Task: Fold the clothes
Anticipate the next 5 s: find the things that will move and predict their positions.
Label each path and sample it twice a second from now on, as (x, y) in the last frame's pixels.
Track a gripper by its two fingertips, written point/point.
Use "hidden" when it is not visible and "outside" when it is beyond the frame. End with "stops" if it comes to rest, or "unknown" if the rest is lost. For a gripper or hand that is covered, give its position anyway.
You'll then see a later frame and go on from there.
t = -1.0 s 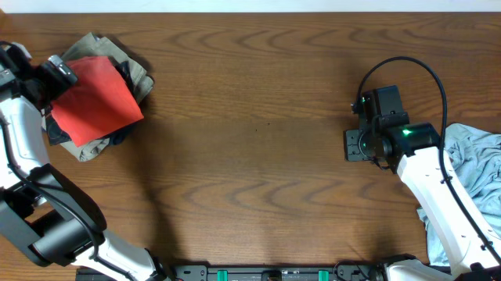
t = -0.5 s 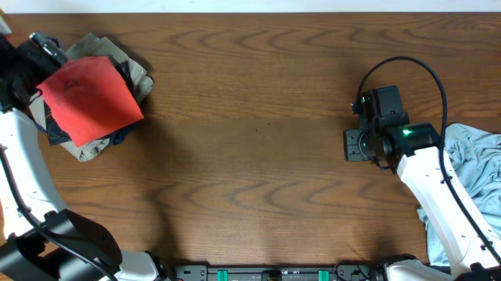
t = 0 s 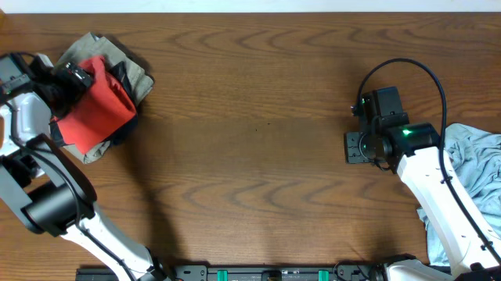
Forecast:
robot's left gripper: (71, 96)/(92, 74) (72, 72)/(96, 52) (152, 106)/(189, 97) (161, 131)/(203, 129) (130, 172)/(178, 176) (127, 187)/(175, 191) stops
robot's right gripper: (347, 148)/(367, 146) (344, 141)/(374, 142) (343, 147)/(377, 154) (350, 161)/(387, 168) (363, 168)/(404, 173) (366, 172)/(407, 180) (367, 172)/(407, 180) (367, 172)/(407, 180) (367, 181)/(407, 190) (365, 158)/(407, 158) (356, 158)/(398, 151)

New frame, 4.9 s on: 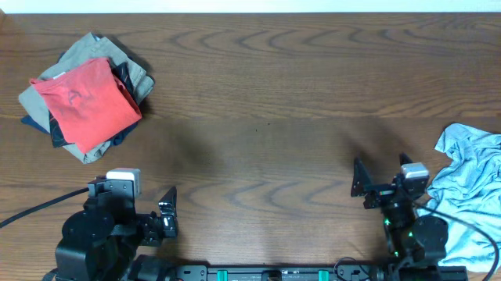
robot's left gripper: (128, 187)/(175, 191) (128, 187)/(175, 191) (128, 187)/(175, 191) (128, 187)/(175, 191) (109, 185)/(158, 182) (121, 155)/(165, 153) (126, 158)/(167, 154) (135, 161)/(175, 159) stops

